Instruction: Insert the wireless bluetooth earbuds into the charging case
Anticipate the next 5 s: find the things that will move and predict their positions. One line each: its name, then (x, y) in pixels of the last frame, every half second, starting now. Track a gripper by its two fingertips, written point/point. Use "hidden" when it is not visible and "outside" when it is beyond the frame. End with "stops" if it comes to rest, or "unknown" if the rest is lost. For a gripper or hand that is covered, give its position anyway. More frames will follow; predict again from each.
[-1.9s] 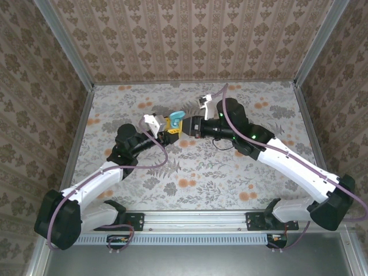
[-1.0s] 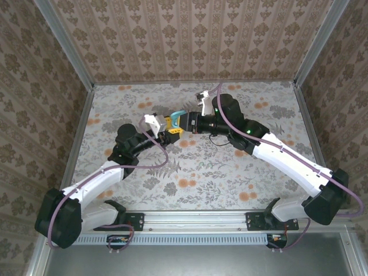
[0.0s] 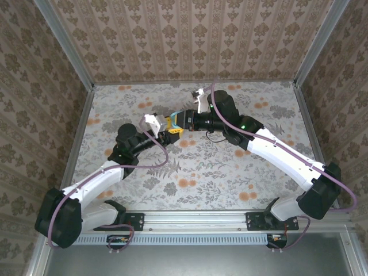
blue charging case: (178, 119) (178, 119) (185, 124) (189, 126) (186, 122) (185, 121) (189, 127) (189, 134) (190, 134) stops
blue earbud: hidden (177, 123) (186, 127) hidden hidden hidden hidden hidden hidden hidden hidden
robot's left gripper: (179, 121)/(183, 128) (179, 121)/(183, 128) (185, 125)/(188, 132) (187, 124)/(190, 131) (186, 121)/(190, 128) (185, 119)/(190, 127) (175, 124)/(186, 138) (148, 125)/(165, 136) (148, 128)/(165, 139) (149, 126)/(166, 137) (152, 126)/(168, 138)
robot's right gripper: (175, 119)/(179, 119) (180, 118)/(185, 117) (185, 106)/(192, 108) (183, 121)/(190, 123) (188, 120)/(195, 125) (186, 119)/(188, 123) (190, 120)/(192, 123) (191, 131)/(194, 134) (190, 131)/(195, 134) (217, 114)/(226, 117) (231, 113)/(243, 117)

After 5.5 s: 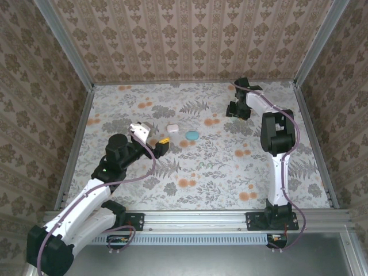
mint green charging case: (236, 116) (237, 128) (241, 143) (240, 143) (241, 143) (240, 142) (226, 134) (208, 126) (206, 126) (207, 124) (210, 121)
robot's left gripper: (152, 126)/(168, 138) (151, 126)/(167, 137) (150, 125)/(167, 137) (150, 127)/(166, 139) (152, 127)/(168, 139) (152, 126)/(168, 137) (157, 120)/(172, 127) (184, 119)/(195, 121) (197, 123)/(206, 125) (204, 123)/(206, 123) (206, 118)/(208, 118)
robot's right gripper: (230, 116)/(239, 118) (234, 132)/(240, 133) (235, 144)/(246, 145) (235, 142)/(247, 142) (235, 146)/(245, 145) (236, 143)/(244, 142) (221, 137)/(227, 134) (203, 132)/(207, 124) (201, 130)/(205, 122) (200, 131)/(206, 119) (206, 128)/(213, 115)

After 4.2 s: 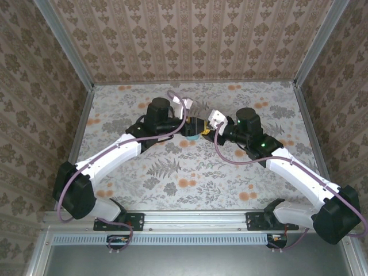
mint green charging case: (206, 126) (208, 123) (210, 120) (210, 119) (207, 120) (203, 122) (199, 124) stops
robot's left gripper: (200, 123)/(207, 125) (205, 120)/(207, 120) (206, 118)/(208, 118) (206, 117)/(207, 117) (206, 117)/(207, 116) (193, 115)/(202, 121) (187, 121)/(191, 138) (192, 121)/(196, 136) (195, 123)/(197, 135) (195, 122)/(198, 135) (197, 123)/(198, 132)
robot's right gripper: (201, 129)/(205, 121) (204, 134)/(211, 120) (206, 127)/(213, 114) (207, 126)/(214, 114) (208, 125)/(214, 114) (205, 122)/(208, 114) (202, 129)/(203, 121) stops

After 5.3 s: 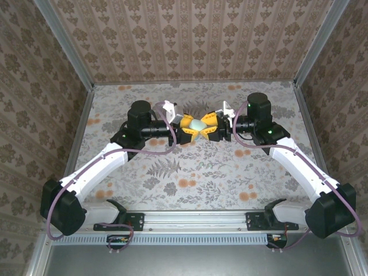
mint green charging case: (197, 125) (197, 126) (197, 126) (198, 125) (197, 125) (194, 123) (184, 119) (178, 117) (176, 117) stops
robot's left gripper: (197, 124)/(198, 133) (197, 125)/(198, 134) (197, 126)/(198, 134) (197, 125)/(198, 132) (197, 128)/(198, 135) (192, 125)/(194, 131) (182, 121)/(186, 127) (176, 119)/(180, 124) (173, 119)/(177, 125) stops
robot's right gripper: (200, 131)/(201, 123) (200, 132)/(201, 123) (200, 132)/(201, 124) (201, 131)/(203, 119) (202, 124)/(205, 113) (203, 119)/(207, 109) (217, 131)/(223, 131) (211, 154)/(217, 156) (210, 164)/(215, 165) (206, 165)/(211, 166) (203, 165)/(207, 166)

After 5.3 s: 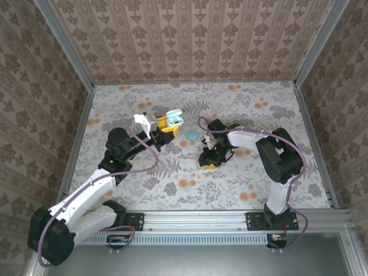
mint green charging case: (174, 118) (174, 117) (172, 117) (170, 116) (169, 116) (168, 116) (169, 116) (165, 113) (168, 116) (174, 121) (178, 123)
mint green earbud: hidden hidden (204, 169) (203, 170) (203, 171) (204, 171) (201, 171) (192, 159) (189, 146) (189, 132) (185, 125)
robot's left gripper: (173, 120)/(177, 126) (172, 120)/(176, 125) (170, 118)/(175, 124) (168, 118)/(173, 123) (168, 118)/(172, 123) (167, 118)/(172, 123) (167, 119)/(172, 124) (163, 116)/(168, 121) (166, 118)/(170, 123) (173, 124)/(177, 129) (177, 125)/(180, 131)
robot's right gripper: (201, 167)/(205, 168) (201, 169)/(206, 169) (202, 169)/(207, 168) (199, 168)/(206, 167) (200, 170)/(206, 169) (201, 171)/(206, 170) (199, 170)/(202, 170) (188, 155)/(190, 156) (189, 144)/(190, 145) (187, 128)/(189, 128) (185, 120)/(186, 120)

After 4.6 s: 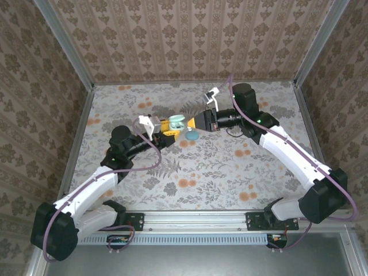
mint green earbud: (189, 128) (184, 124) (182, 124) (181, 124) (182, 124) (182, 124) hidden hidden hidden hidden hidden
robot's left gripper: (175, 125)/(178, 131) (177, 125)/(181, 131) (178, 125)/(181, 131) (178, 125)/(181, 131) (178, 124)/(181, 130) (178, 124)/(181, 130) (178, 123)/(181, 129) (171, 119)/(175, 125) (174, 122)/(178, 127) (178, 121)/(181, 127) (178, 118)/(181, 124)
robot's right gripper: (188, 125)/(189, 125) (185, 120)/(186, 120) (183, 121)/(185, 121) (183, 122)/(185, 121) (183, 121)/(187, 120) (185, 119)/(187, 119) (185, 120)/(188, 120) (200, 122)/(203, 122) (189, 128)/(194, 123) (185, 127)/(190, 120) (184, 121)/(189, 115)

